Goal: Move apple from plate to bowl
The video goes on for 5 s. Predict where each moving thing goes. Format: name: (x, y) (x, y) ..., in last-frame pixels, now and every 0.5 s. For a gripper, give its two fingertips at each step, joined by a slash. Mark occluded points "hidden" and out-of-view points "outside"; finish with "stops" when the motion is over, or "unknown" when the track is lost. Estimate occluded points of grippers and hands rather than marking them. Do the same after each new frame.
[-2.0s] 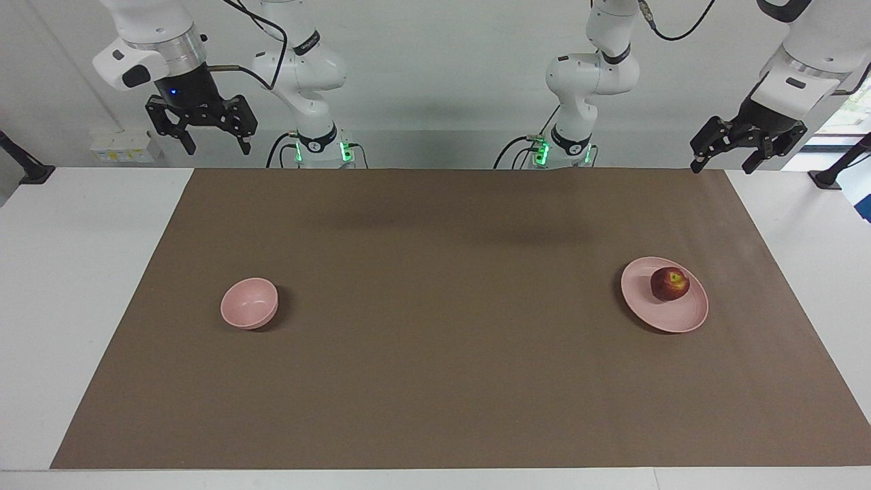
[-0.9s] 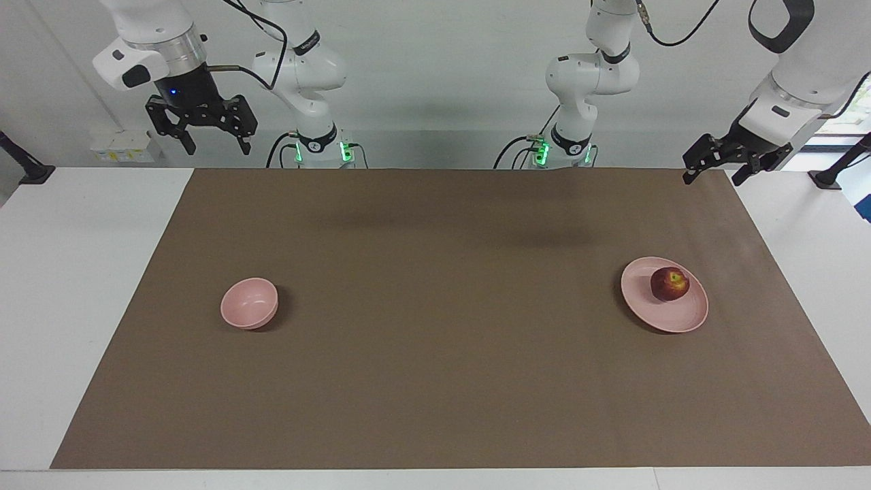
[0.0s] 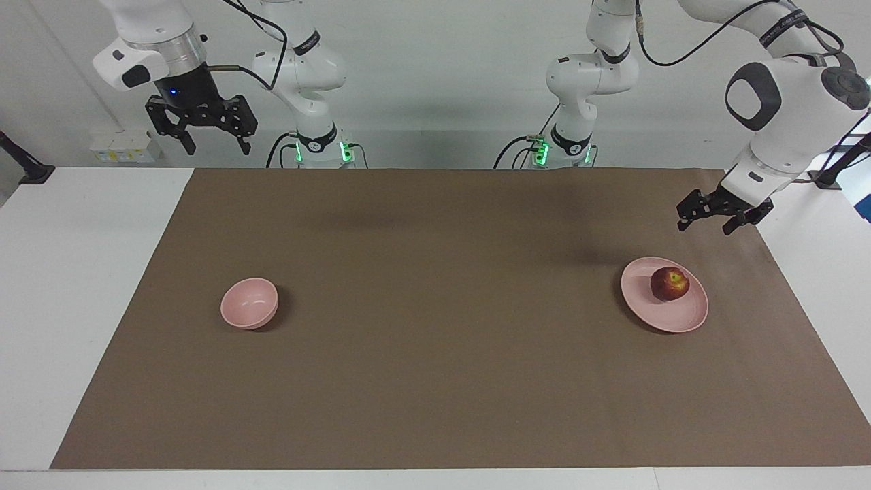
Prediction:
red apple: (670, 283) (670, 283) (670, 283) (670, 283) (670, 283) (670, 283) (670, 283) (670, 283) (667, 280) (644, 275) (598, 269)
robot's left gripper: (683, 229)/(725, 232) (672, 257)/(712, 260) (662, 281)/(701, 284) (655, 287)/(693, 290) (648, 290)/(685, 292) (647, 291)/(684, 294) (648, 291)/(684, 293) (651, 294)/(680, 295) (650, 294)/(680, 295) (629, 287)/(656, 281) (585, 289)/(607, 282)
robot's right gripper: (192, 149)/(244, 150) (192, 149)/(244, 150) (192, 149)/(244, 150) (192, 149)/(244, 150) (192, 149)/(244, 150) (192, 149)/(244, 150) (192, 149)/(244, 150) (192, 149)/(244, 150) (202, 151)/(254, 150) (207, 155)/(256, 153) (222, 158)/(269, 154)

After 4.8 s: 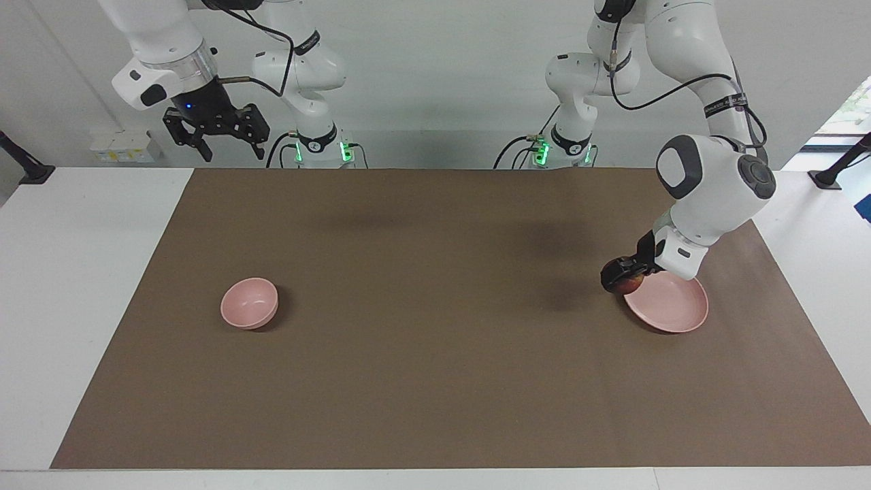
red apple: (623, 276) (569, 261) (515, 236) (459, 195) (412, 161) (380, 144) (366, 140) (362, 139) (361, 140) (357, 144) (307, 153)
robot's left gripper: (605, 288)/(629, 283) (559, 281)/(574, 271) (503, 254)/(511, 235) (441, 208)/(450, 189) (392, 171)/(402, 148) (362, 158)/(372, 129) (348, 156)/(356, 125) (344, 155)/(352, 124) (344, 154)/(351, 122) (353, 160)/(359, 121) (389, 202)/(390, 168)
robot's right gripper: (209, 156)/(258, 155) (239, 154)/(284, 147) (277, 154)/(314, 139) (312, 153)/(338, 137) (343, 160)/(359, 143) (349, 152)/(361, 137) (359, 149)/(373, 134) (364, 149)/(379, 134) (367, 147)/(380, 137) (361, 152)/(375, 143) (308, 161)/(324, 151)

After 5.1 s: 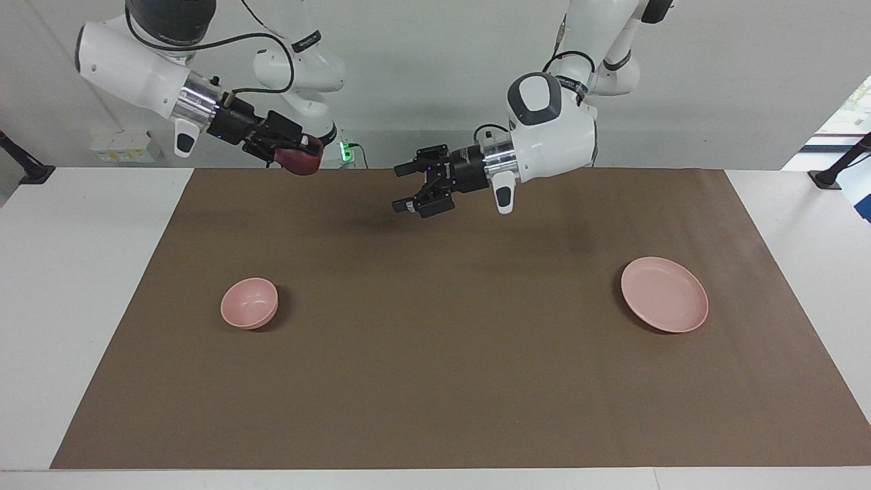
red apple: (299, 154) (254, 186) (237, 258) (235, 287) (239, 296) (244, 299) (247, 300) stops
robot's left gripper: (395, 207)/(397, 175) (440, 245)/(444, 219) (511, 273)/(523, 251) (550, 281)/(568, 259) (594, 290)/(607, 266) (641, 277)/(650, 255) (679, 266)/(698, 250) (702, 233)/(735, 226) (706, 188)/(750, 186) (693, 171)/(739, 171) (694, 172)/(743, 175)
robot's right gripper: (300, 162)/(316, 152) (245, 192)/(273, 189) (223, 262)/(259, 261) (216, 293)/(251, 290) (218, 304)/(254, 300) (225, 305)/(259, 301) (231, 304)/(264, 300) (232, 305)/(265, 301) (227, 304)/(268, 300) (218, 302)/(261, 299) (202, 257)/(248, 258)

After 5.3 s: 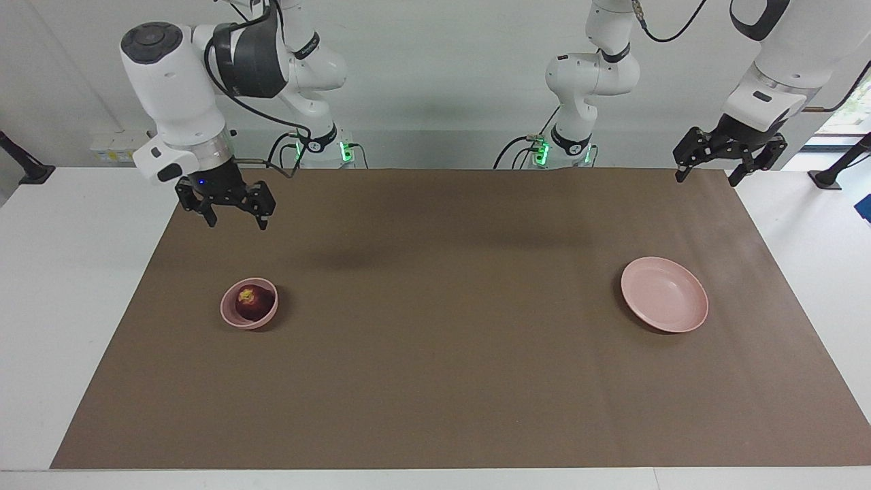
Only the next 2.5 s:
robot's right gripper: (213, 221)/(261, 224) (189, 139)/(240, 143) stops

